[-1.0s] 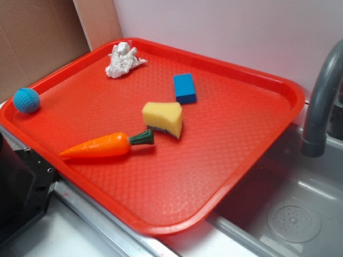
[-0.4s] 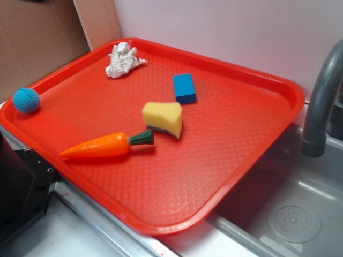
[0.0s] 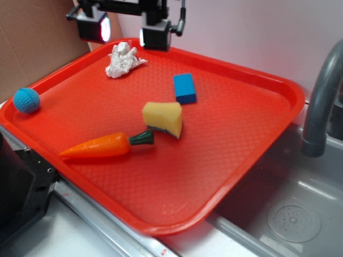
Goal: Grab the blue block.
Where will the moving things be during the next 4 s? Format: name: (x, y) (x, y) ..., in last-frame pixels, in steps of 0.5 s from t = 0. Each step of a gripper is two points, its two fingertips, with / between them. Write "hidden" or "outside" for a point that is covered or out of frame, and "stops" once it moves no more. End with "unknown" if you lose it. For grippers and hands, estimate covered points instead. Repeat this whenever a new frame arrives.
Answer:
blue rectangular block: (185, 88) (185, 88) (185, 88) (185, 86) (184, 85) (184, 85) (184, 85) (178, 85) (160, 93)
robot's right gripper: (102, 40)/(150, 45) (107, 47)/(154, 49) (140, 61)/(184, 63) (152, 100)/(193, 100) (159, 89)/(199, 88) (156, 67)/(197, 62) (169, 73)/(208, 69) (158, 91)/(195, 89) (144, 98)/(171, 99)

